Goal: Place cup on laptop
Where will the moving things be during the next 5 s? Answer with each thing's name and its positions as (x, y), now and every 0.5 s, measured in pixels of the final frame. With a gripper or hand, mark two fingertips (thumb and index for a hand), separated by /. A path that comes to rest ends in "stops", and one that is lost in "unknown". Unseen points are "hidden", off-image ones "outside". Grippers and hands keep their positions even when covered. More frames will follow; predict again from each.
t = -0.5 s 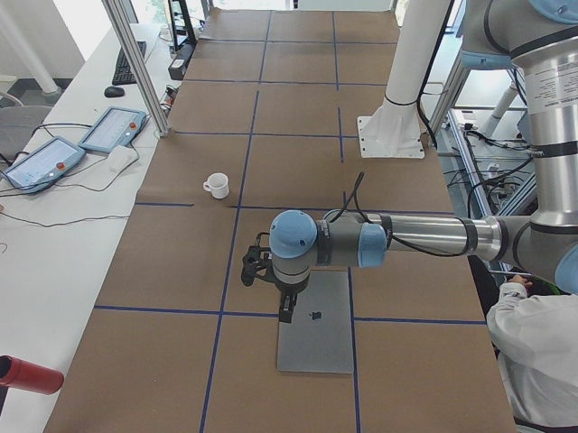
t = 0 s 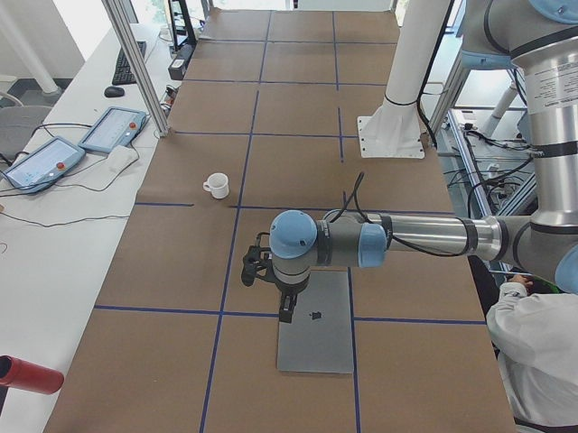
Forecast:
white cup: (218, 186) hidden hidden hidden hidden (218, 186) (218, 186) (216, 184) (215, 182) (223, 193) (247, 224)
black robot gripper: (285, 322)/(287, 311) (256, 286)/(259, 276) (227, 250)/(230, 241) (205, 219)/(208, 211) (203, 203)/(206, 196) (202, 188)/(204, 182) (208, 194)/(208, 187) (205, 191)/(206, 185) (202, 187)/(203, 183) (208, 197)/(209, 193) (231, 229)/(231, 226)
person's left hand: (532, 283)/(526, 279) (532, 283)/(525, 278) (532, 283)/(525, 278) (533, 279)/(526, 275) (537, 267)/(529, 264) (539, 256)/(532, 255) (528, 263)/(521, 259) (522, 263)/(516, 258) (517, 262)/(511, 257) stops

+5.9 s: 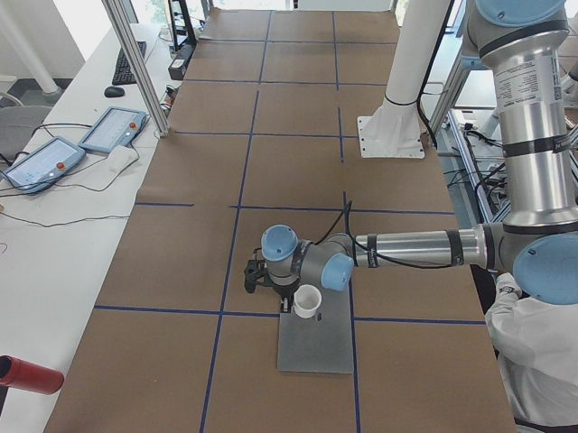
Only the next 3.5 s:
white cup: (306, 301) (310, 303) (314, 305) stops
black robot gripper: (286, 312)/(287, 308) (288, 316)/(289, 309) (290, 320)/(291, 310) (292, 325)/(293, 311) (286, 331)/(288, 318) (281, 336)/(283, 323) (282, 329)/(284, 317) (279, 323)/(281, 311)

